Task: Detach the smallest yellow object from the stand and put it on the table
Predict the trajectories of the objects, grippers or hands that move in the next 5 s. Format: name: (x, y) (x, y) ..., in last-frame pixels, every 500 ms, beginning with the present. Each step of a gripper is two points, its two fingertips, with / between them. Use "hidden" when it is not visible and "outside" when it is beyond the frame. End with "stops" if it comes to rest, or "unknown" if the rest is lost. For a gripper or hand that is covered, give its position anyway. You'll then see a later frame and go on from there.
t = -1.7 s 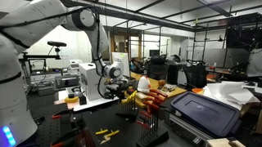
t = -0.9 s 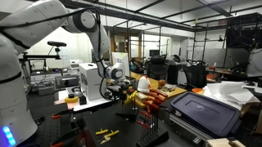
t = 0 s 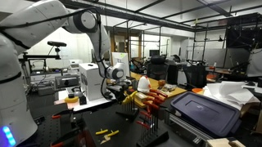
small yellow T-handle hex key: (123, 105) (123, 104) (122, 104) (121, 102) (120, 101) (121, 101) (121, 101) (121, 99) (120, 96) stops
gripper: (121, 104)/(119, 103) (121, 104)/(119, 104) (120, 103)/(119, 103) (119, 102)/(118, 102) (119, 100)/(118, 100) (119, 100)/(118, 100) (119, 100)/(118, 100) (119, 100)/(118, 99) (120, 98)/(119, 98) (118, 96)/(117, 96) (114, 98)/(113, 97)

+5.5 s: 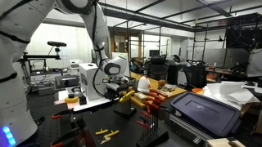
gripper: (113, 101)/(111, 100) (113, 105)/(112, 104) (112, 112)/(111, 110) (112, 115)/(111, 114) (112, 120)/(111, 118) (114, 121)/(113, 119) (115, 122)/(114, 120) (117, 123)/(116, 121) (116, 124)/(115, 122) (116, 124)/(114, 122) (117, 126)/(113, 120)

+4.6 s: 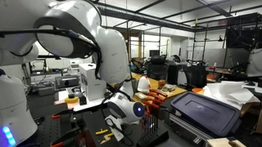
gripper: (116, 124)/(114, 122) (117, 126)/(113, 119) (120, 124)/(114, 114) (120, 116)/(115, 107) (121, 107)/(115, 100) (120, 100)/(113, 94) (118, 97)/(111, 92) (121, 95)/(112, 92) (125, 96)/(116, 94) (127, 97)/(118, 95) (127, 98)/(118, 96)

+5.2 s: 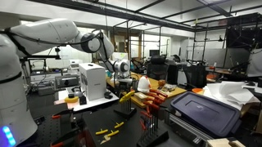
black stand with yellow hex keys: (126, 109) (126, 109) (125, 109) (124, 110) (121, 111) stops
gripper: (126, 97)/(117, 96) (124, 98)/(115, 97) (123, 103)/(114, 101) (121, 103)/(112, 102) (118, 105)/(109, 103) (118, 105)/(108, 103) (120, 100)/(110, 99) (125, 93)/(117, 93) (132, 88)/(123, 88) (139, 84)/(131, 84) (144, 82)/(138, 81)

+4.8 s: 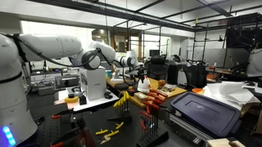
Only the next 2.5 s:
gripper: (143, 83)/(135, 82) (147, 83)/(141, 81) (149, 85)/(144, 82) (144, 87)/(140, 83) (139, 90)/(135, 85) (137, 90)/(134, 86)

